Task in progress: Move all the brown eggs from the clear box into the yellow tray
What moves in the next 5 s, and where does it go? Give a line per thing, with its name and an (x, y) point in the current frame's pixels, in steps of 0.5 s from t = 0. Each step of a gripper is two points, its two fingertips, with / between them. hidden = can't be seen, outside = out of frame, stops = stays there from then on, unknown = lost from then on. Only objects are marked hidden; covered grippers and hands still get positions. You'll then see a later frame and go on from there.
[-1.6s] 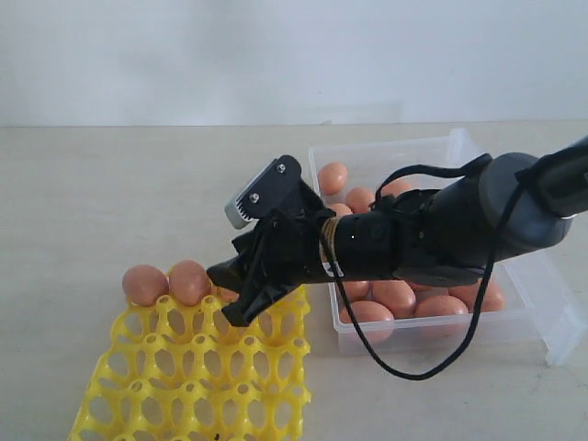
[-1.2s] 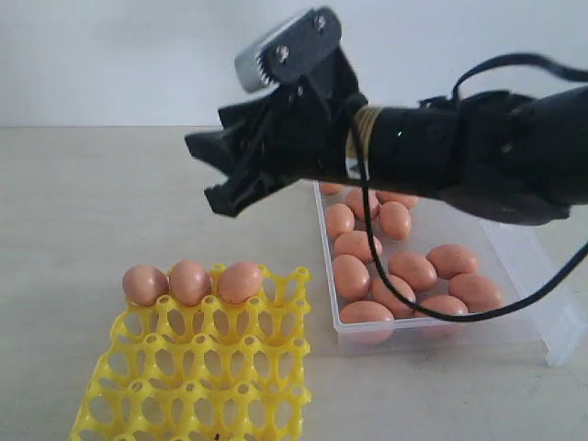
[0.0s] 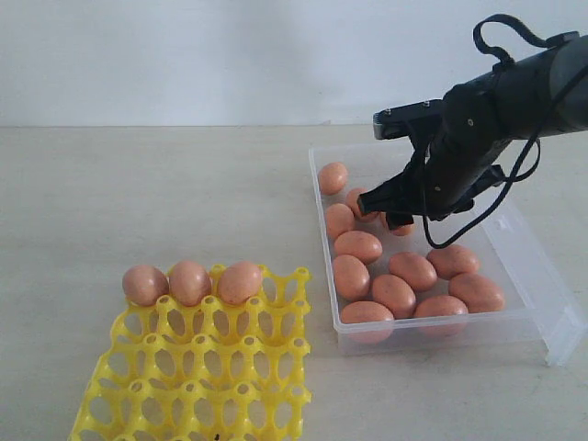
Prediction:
brown egg: (395, 220) (395, 221) (395, 222) (391, 150) (342, 148) (266, 225) (265, 258) (272, 263) (276, 264) (275, 265) (281, 285)
robot's right gripper: (391, 222)/(427, 213) (376, 217)/(411, 208) (377, 226)/(406, 219) (377, 196)/(406, 189) (329, 9)/(361, 4) (241, 257)/(260, 237) (248, 272)/(269, 251) (265, 275)/(287, 256) (262, 280)/(284, 260) (261, 283)/(284, 260) (257, 285)/(291, 250)

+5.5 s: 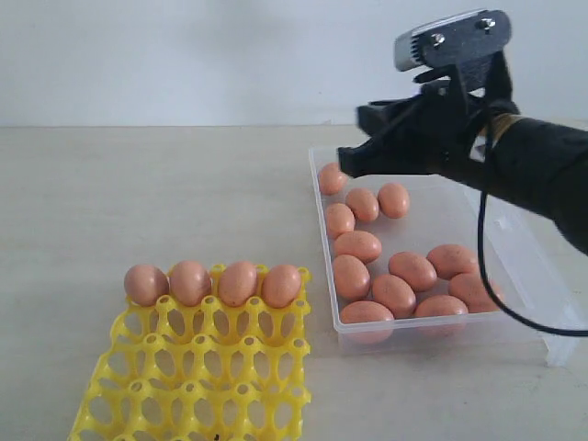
brown egg: (393, 199) (393, 199) (393, 199) hidden hidden hidden hidden hidden hidden (117, 305) (119, 306)
brown egg: (362, 204) (362, 204) (362, 204) (358, 206) (352, 209) (347, 212) stops
brown egg: (339, 220) (339, 220) (339, 220) (340, 225) (341, 233) (343, 240) stops
brown egg: (357, 246) (357, 246) (357, 246) (362, 249) (371, 254) (378, 257) (378, 257) hidden hidden hidden hidden
robot's right gripper: (363, 116)/(369, 114) (399, 155)/(401, 154) (382, 190)/(419, 181) (365, 190)/(401, 187) (370, 206)/(397, 204) (327, 13)/(364, 8) outside (88, 82)/(133, 74) (52, 286)/(92, 259) (98, 324)/(135, 299) (103, 326)/(137, 297)

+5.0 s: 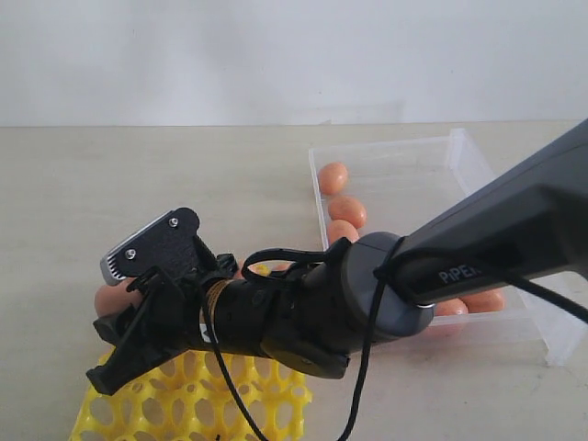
yellow egg tray: (198, 358) (198, 358) (198, 358) (198, 358) (182, 357) stops
brown egg: (347, 212) (347, 212) (347, 212) (347, 212) (347, 212) (347, 212) (347, 212) (347, 212) hidden hidden (415, 40)
robot's right gripper: (103, 326)/(137, 297) (107, 328)/(141, 299) (109, 330)/(142, 300) (106, 334)/(146, 298) (127, 321)/(137, 313) (160, 131)/(160, 131) (387, 187)/(404, 179) (348, 193)/(377, 176) (337, 220)/(365, 205) (339, 219)/(363, 206) (380, 94)/(417, 92)

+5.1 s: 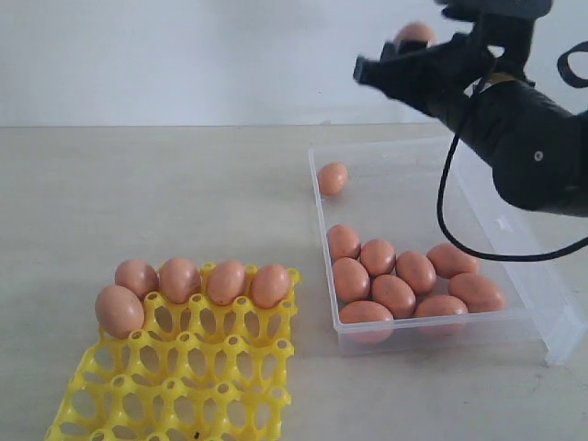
brown egg: (415, 40) hidden (138, 265) (154, 277) (153, 290) (154, 294) (160, 305) (166, 318) stops
robot's right gripper: (386, 48)/(425, 52) (167, 186)/(201, 160) (129, 278)/(166, 256) (127, 289)/(162, 267) (136, 311)/(169, 287) (136, 315)/(169, 290) (132, 316)/(170, 288) (182, 160)/(184, 158) (495, 155)/(496, 155) (473, 189)/(474, 189) (390, 188)/(390, 188)

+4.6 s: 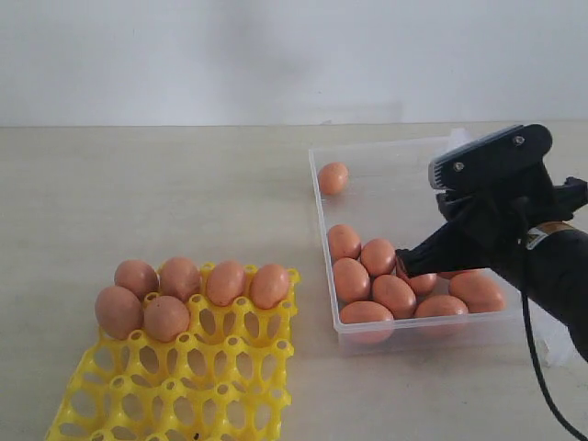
brown egg: (344, 243) (344, 243) (344, 243) (344, 243) (344, 243) (344, 243) (346, 244) hidden hidden hidden (189, 233)
robot's right gripper: (441, 198)/(442, 198) (385, 201)/(388, 199) (368, 224)/(404, 209) (363, 209)/(400, 197) (332, 176)/(367, 176) (346, 222)/(382, 213) (329, 234)/(362, 226) (331, 249)/(358, 242) (334, 205)/(361, 198) outside (182, 223)/(212, 202)

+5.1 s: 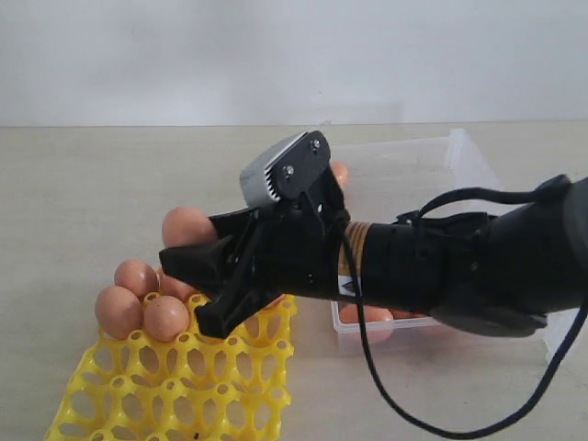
yellow egg tray: (182, 357) (182, 357) (182, 357) (183, 358) (189, 359) (194, 356) stops
brown egg: (189, 233) (172, 273) (203, 298) (206, 301) (214, 309) (216, 312) stops
robot's right gripper: (167, 256)/(197, 230) (149, 295)/(182, 273) (183, 320)/(215, 299) (189, 324)/(220, 302) (192, 332)/(230, 306) (191, 335)/(233, 306) (243, 171)/(256, 165) (334, 129)/(365, 121) (300, 162)/(334, 172) (305, 142)/(336, 161) (340, 150)/(368, 168)

